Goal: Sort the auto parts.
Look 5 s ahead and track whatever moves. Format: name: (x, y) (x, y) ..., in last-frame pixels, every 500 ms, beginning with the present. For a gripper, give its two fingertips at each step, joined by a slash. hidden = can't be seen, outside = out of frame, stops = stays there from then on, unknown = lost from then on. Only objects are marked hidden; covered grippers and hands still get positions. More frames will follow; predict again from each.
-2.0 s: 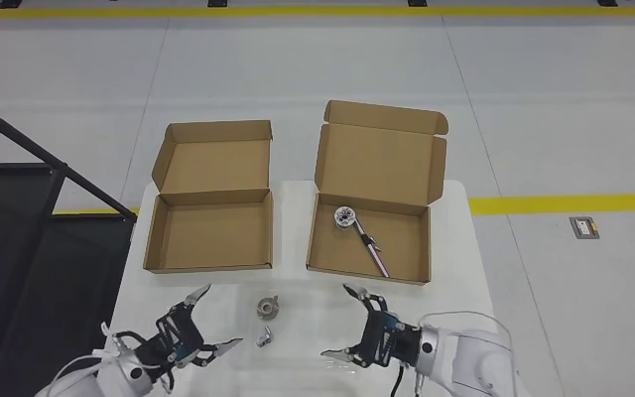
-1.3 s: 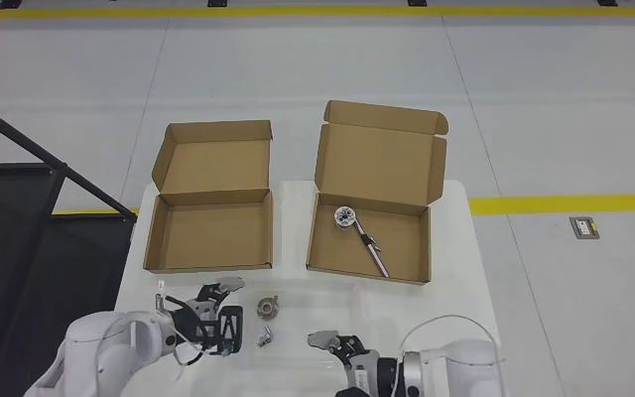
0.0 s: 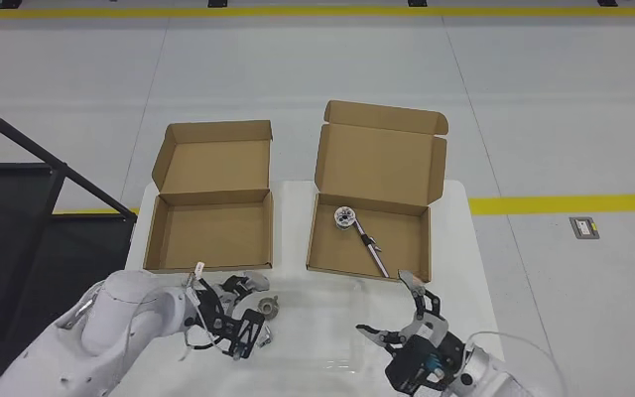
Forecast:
robot's left gripper: (267, 275)/(241, 335) (285, 284)/(252, 345) (286, 284)/(257, 346) (285, 300)/(262, 349) (278, 296)/(262, 334) (276, 296)/(262, 330) (272, 298)/(261, 324) (275, 293)/(263, 323) (275, 294)/(264, 321) (273, 299)/(265, 318) (272, 304)/(268, 314)
robot's right gripper: (356, 331)/(403, 266) (359, 354)/(402, 284) stops

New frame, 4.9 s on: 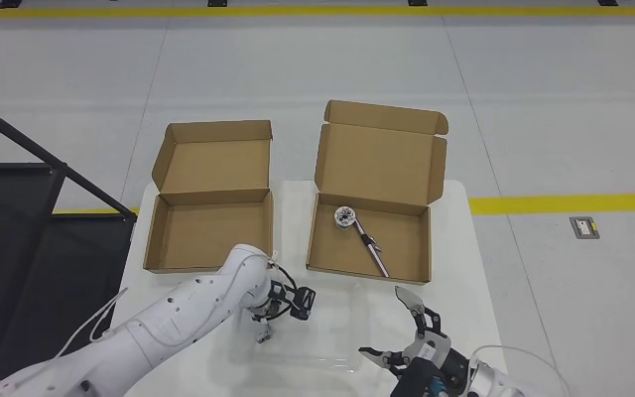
round metal flange hub: hidden hidden hidden (265, 284) (243, 270) (221, 257) (208, 245) (205, 237) (212, 238) stops
robot's left gripper: (273, 302)/(267, 317) (273, 306)/(269, 315) (282, 295)/(279, 305) (266, 279)/(265, 291) (253, 276)/(252, 289) (225, 252)/(225, 263) (198, 247)/(199, 256) (202, 230)/(204, 239) (214, 233)/(215, 241) (214, 225)/(217, 242) (232, 212)/(233, 232)

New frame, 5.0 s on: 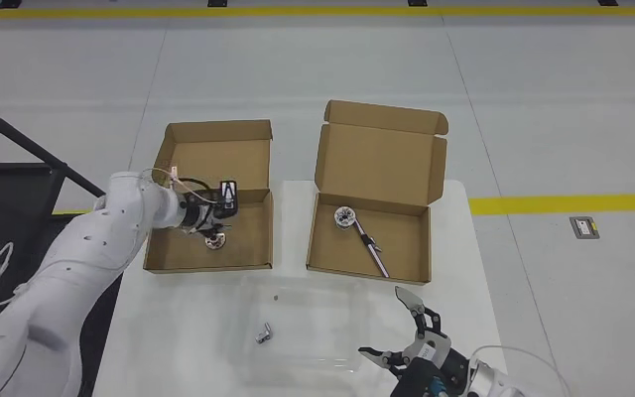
robot's left gripper: (232, 212)/(233, 232) (261, 243)/(254, 265) (278, 290)/(261, 316) (288, 276)/(259, 331) (287, 272)/(254, 332) (298, 296)/(257, 346) (291, 306)/(245, 345) (297, 311)/(249, 343) (300, 312)/(253, 343) (297, 319)/(249, 350) (292, 325)/(253, 350)

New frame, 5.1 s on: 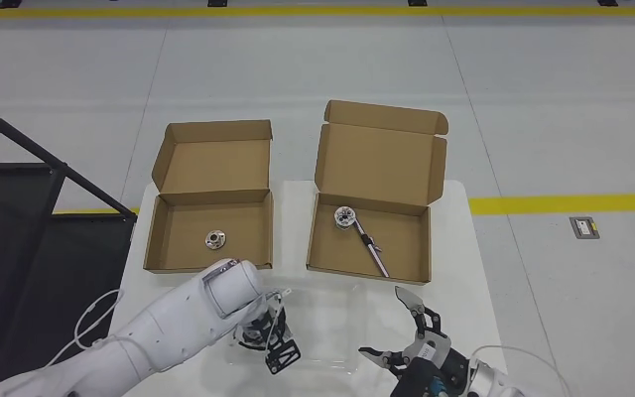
small metal fitting: hidden hidden hidden hidden (252, 260) (226, 255) hidden hidden hidden (239, 243) (240, 241)
robot's left gripper: (291, 327)/(255, 350) (283, 330)/(258, 346) (282, 314)/(267, 326) (285, 272)/(272, 290) (256, 248)/(252, 271) (227, 247)/(225, 268) (223, 245)/(222, 265) (227, 233)/(230, 251) (235, 232)/(237, 249) (239, 226)/(241, 248) (241, 193)/(249, 219)

